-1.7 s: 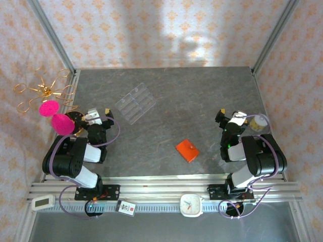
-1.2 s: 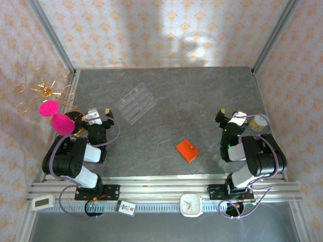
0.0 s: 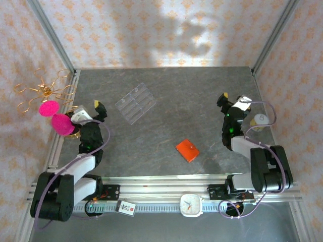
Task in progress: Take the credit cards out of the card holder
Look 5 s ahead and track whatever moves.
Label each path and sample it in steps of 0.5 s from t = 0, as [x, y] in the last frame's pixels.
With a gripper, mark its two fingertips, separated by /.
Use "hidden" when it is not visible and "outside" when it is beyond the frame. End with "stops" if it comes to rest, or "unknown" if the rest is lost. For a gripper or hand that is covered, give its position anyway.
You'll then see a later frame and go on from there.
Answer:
clear acrylic card stand: [136, 103] [136, 103] [136, 103] [136, 103] [135, 103] [136, 104] [143, 110] [153, 119] [157, 122] [160, 121] [162, 120]
robot's left gripper: [77, 111]/[95, 102] [82, 104]/[95, 94] [92, 97]/[103, 93] [97, 100]/[101, 99] [94, 100]/[97, 100] [97, 102]/[101, 101] [106, 105]/[110, 103] [124, 117]/[129, 114] [129, 124]/[130, 124] [135, 122]/[136, 121] [133, 116]/[138, 114]
robot's right gripper: [227, 95]/[243, 103] [200, 93]/[212, 101] [162, 98]/[169, 98] [153, 98]/[158, 98] [152, 99]/[156, 99] [151, 99]/[154, 99] [160, 105]/[162, 105] [174, 124]/[177, 125] [178, 125]/[185, 127] [190, 121]/[196, 123] [185, 133]/[195, 134]

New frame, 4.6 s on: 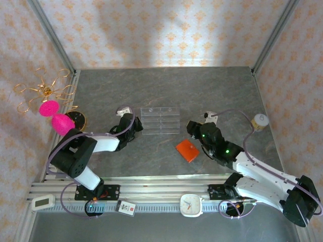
orange card holder: [187, 150] [187, 150] [186, 151] [180, 152] [173, 146] [161, 130] [154, 125] [152, 121] [150, 121] [150, 123] [153, 124]
robot's left gripper: [138, 120]/[138, 120] [132, 112]/[138, 110] [139, 121]/[144, 120] [145, 126]/[150, 125] [149, 131]/[153, 130] [150, 128]/[153, 129] [151, 127]/[152, 128] [146, 121]/[146, 121] [146, 123]/[146, 123] [146, 125]/[146, 125] [149, 127]/[149, 127]
robot's right gripper: [191, 122]/[196, 123] [185, 135]/[195, 137] [189, 144]/[197, 146] [186, 150]/[186, 150] [180, 142]/[180, 142] [169, 126]/[169, 126] [161, 122]/[162, 122] [162, 116]/[170, 115] [153, 119]/[160, 116] [165, 116]/[165, 116] [165, 123]/[173, 120]

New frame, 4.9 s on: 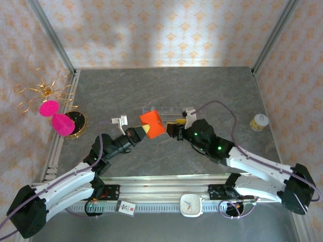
orange card holder: [152, 124] [154, 126] [155, 127] [160, 136] [170, 148] [168, 149] [170, 150] [172, 150] [172, 150] stops
robot's left gripper: [148, 126]/[148, 126] [151, 128]/[151, 128] [151, 128]/[151, 128] [151, 130]/[152, 130] [146, 142]/[150, 141] [149, 141]/[152, 140] [160, 145]/[162, 145] [168, 147]/[170, 147] [172, 146]/[173, 146] [185, 149]/[185, 149] [185, 150]/[185, 150]
robot's right gripper: [168, 123]/[175, 121] [161, 123]/[166, 120] [164, 119]/[168, 118] [166, 122]/[166, 122] [178, 143]/[178, 143] [174, 140]/[174, 140] [185, 145]/[185, 145] [193, 148]/[196, 149] [186, 139]/[194, 140] [186, 138]/[186, 138] [189, 147]/[189, 147]

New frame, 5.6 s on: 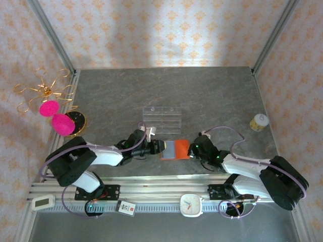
robot's left gripper: [162, 145]/[166, 144] [157, 142]/[162, 142] [159, 144]/[162, 144] [156, 143]/[160, 143] [152, 144]/[156, 144] [157, 147]/[158, 147] [164, 152]/[164, 152] stops
robot's right gripper: [191, 147]/[191, 147] [188, 145]/[191, 145] [178, 143]/[184, 142] [165, 150]/[177, 146] [164, 150]/[175, 146] [167, 149]/[169, 149] [168, 151]/[170, 150] [178, 149]/[183, 150] [186, 149]/[190, 150] [178, 138]/[180, 138] [175, 152]/[175, 152]

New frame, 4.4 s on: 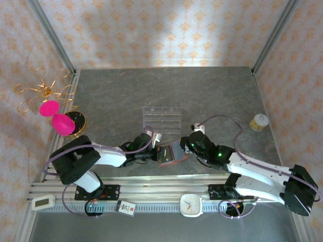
black credit card: [166, 154] [166, 154] [167, 154] [167, 154] [168, 154] [168, 154] [169, 154] [172, 155] stops
robot's right gripper: [183, 139]/[186, 140] [173, 152]/[173, 152] [175, 151]/[175, 151] [175, 152]/[176, 152] [174, 152]/[175, 152] [172, 153]/[174, 153] [172, 153]/[174, 153] [175, 153]/[175, 153] [179, 155]/[179, 155] [175, 154]/[175, 154] [176, 153]/[176, 153]

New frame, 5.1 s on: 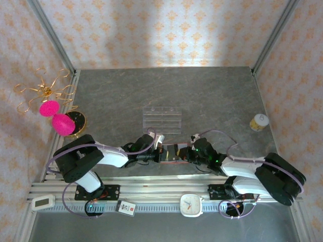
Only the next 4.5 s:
black credit card: [173, 153] [176, 153] [177, 152] [178, 151] [185, 148] [183, 143] [179, 142] [176, 140] [177, 127] [178, 107]
robot's left gripper: [167, 153]/[167, 153] [167, 153]/[167, 153] [173, 153]/[173, 153] [173, 153]/[173, 153] [170, 146]/[173, 147] [169, 143]/[172, 143] [170, 140]/[173, 141] [173, 140]/[175, 141] [174, 138]/[174, 138] [176, 107]/[176, 107]
robot's right gripper: [179, 152]/[179, 152] [182, 154]/[182, 154] [179, 154]/[181, 154] [180, 151]/[180, 151] [187, 148]/[187, 148] [185, 143]/[185, 143] [181, 142]/[181, 142] [179, 142]/[179, 142] [178, 135]/[182, 136] [197, 127]/[202, 129]

